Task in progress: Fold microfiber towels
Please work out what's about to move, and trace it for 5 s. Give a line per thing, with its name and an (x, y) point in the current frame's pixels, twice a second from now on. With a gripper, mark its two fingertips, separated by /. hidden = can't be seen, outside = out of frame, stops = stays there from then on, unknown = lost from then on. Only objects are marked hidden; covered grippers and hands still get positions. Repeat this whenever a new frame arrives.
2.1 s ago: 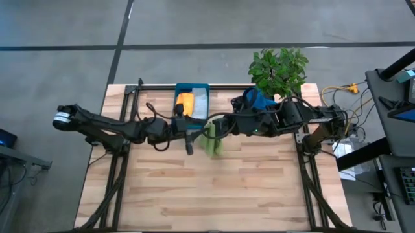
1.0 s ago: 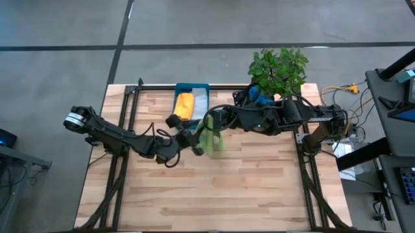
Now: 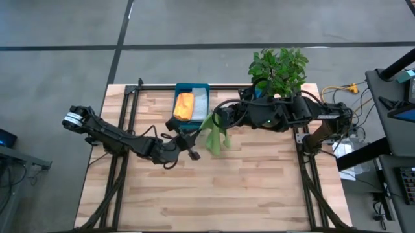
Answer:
green microfiber towel: (215, 132) (214, 126) (214, 120) (209, 165) (220, 202) (214, 208) (212, 203) (216, 189) (217, 182) (218, 177) (220, 173)
robot's left gripper: (200, 128)/(201, 128) (178, 110)/(178, 110) (175, 110)/(175, 110) (181, 159)/(181, 159) (185, 202)/(185, 202) (179, 217)/(179, 217) (186, 177)/(186, 177) (190, 163)/(190, 163) (192, 149)/(192, 149) (198, 141)/(198, 141) (198, 133)/(198, 135)
robot's right gripper: (215, 110)/(215, 110) (224, 109)/(224, 109) (242, 106)/(242, 106) (253, 154)/(253, 154) (249, 195)/(249, 195) (248, 212)/(248, 212) (239, 183)/(239, 183) (239, 161)/(239, 161) (239, 146)/(239, 146) (243, 136)/(243, 136) (243, 132)/(244, 133)

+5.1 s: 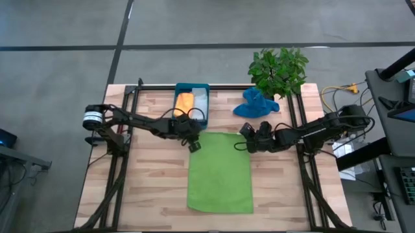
green microfiber towel: (220, 173) (220, 173) (220, 173) (220, 173) (220, 173) (220, 173) (220, 173) (220, 173) (220, 174) (218, 179) (217, 184)
robot's left gripper: (197, 131)/(199, 134) (198, 143)/(198, 150) (187, 201)/(182, 210) (194, 205)/(191, 214) (190, 207)/(189, 210) (190, 208)/(190, 208) (190, 208)/(190, 208) (190, 208)/(190, 208) (190, 207)/(190, 207) (190, 208)/(190, 208) (180, 220)/(180, 220)
robot's right gripper: (243, 131)/(244, 132) (230, 151)/(233, 148) (242, 183)/(242, 178) (247, 190)/(247, 185) (249, 193)/(248, 188) (248, 222)/(247, 215) (248, 225)/(246, 216) (253, 221)/(250, 209) (253, 218)/(251, 210) (251, 216)/(250, 216) (250, 228)/(250, 228)

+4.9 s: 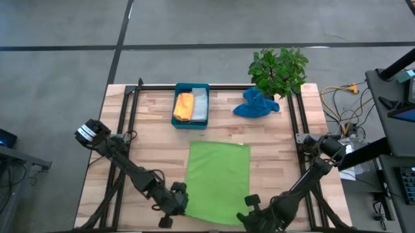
green microfiber towel: (217, 183) (215, 188) (215, 182) (215, 175) (215, 172) (215, 172) (216, 171) stops
robot's left gripper: (185, 216)/(185, 216) (179, 218)/(179, 218) (182, 197)/(182, 197) (185, 175)/(185, 175) (186, 162)/(186, 162) (187, 159)/(187, 159) (190, 156)/(190, 156) (189, 152)/(189, 152) (190, 141)/(191, 147) (188, 167)/(186, 173) (195, 163)/(194, 167)
robot's right gripper: (250, 223)/(250, 223) (250, 229)/(250, 229) (248, 203)/(248, 203) (249, 180)/(249, 180) (247, 169)/(247, 169) (247, 164)/(247, 164) (247, 158)/(247, 158) (247, 155)/(247, 155) (244, 153)/(246, 148) (239, 179)/(239, 172) (233, 181)/(235, 176)

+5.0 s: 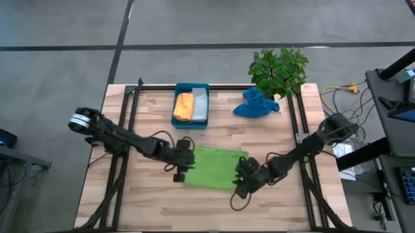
robot's left gripper: (195, 163)/(194, 167) (191, 176)/(191, 176) (197, 196)/(197, 196) (208, 199)/(208, 199) (212, 171)/(212, 171) (210, 153)/(210, 153) (207, 157)/(207, 157) (207, 152)/(207, 152) (195, 186)/(195, 186) (192, 197)/(187, 203) (197, 194)/(191, 201)
robot's right gripper: (233, 181)/(235, 176) (236, 173)/(236, 173) (231, 160)/(231, 160) (227, 159)/(227, 159) (219, 187)/(219, 187) (212, 199)/(212, 199) (224, 197)/(224, 197) (224, 197)/(224, 197) (223, 199)/(223, 199) (221, 196)/(221, 196) (218, 197)/(218, 197)

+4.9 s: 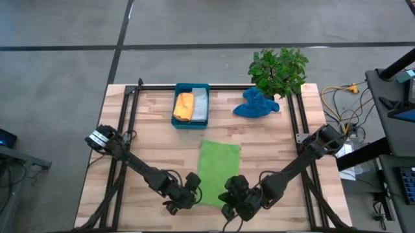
robot's left gripper: (197, 194)/(191, 202) (199, 198)/(193, 206) (191, 197)/(191, 198) (197, 195)/(197, 196) (198, 194)/(198, 194) (198, 194)/(198, 194) (196, 195)/(196, 195) (190, 204)/(190, 204) (195, 196)/(195, 196) (199, 182)/(199, 182) (203, 164)/(203, 164)
robot's right gripper: (219, 197)/(219, 197) (218, 197)/(218, 197) (221, 201)/(221, 201) (218, 214)/(218, 213) (224, 215)/(224, 205) (232, 209)/(231, 200) (232, 206)/(232, 205) (230, 212)/(230, 212) (232, 208)/(232, 207) (230, 194)/(230, 194) (235, 174)/(235, 174)

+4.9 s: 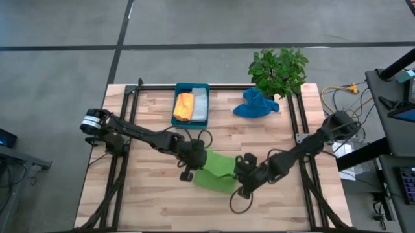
green microfiber towel: (217, 172) (217, 170) (217, 170) (217, 171) (216, 171) (215, 171) (216, 173) (217, 175) (215, 177) stops
robot's left gripper: (203, 168)/(203, 168) (205, 157)/(205, 157) (206, 153)/(206, 153) (207, 144)/(207, 151) (203, 161)/(203, 162) (199, 173)/(199, 173) (205, 187)/(205, 187) (208, 171)/(208, 171) (198, 167)/(198, 167) (195, 188)/(195, 188) (195, 192)/(195, 192)
robot's right gripper: (234, 178)/(234, 178) (238, 169)/(238, 169) (237, 168)/(237, 168) (235, 164)/(238, 160) (227, 177)/(229, 174) (233, 174)/(233, 174) (232, 168)/(232, 168) (233, 184)/(233, 184) (234, 182)/(234, 182) (228, 168)/(228, 168) (222, 187)/(222, 187)

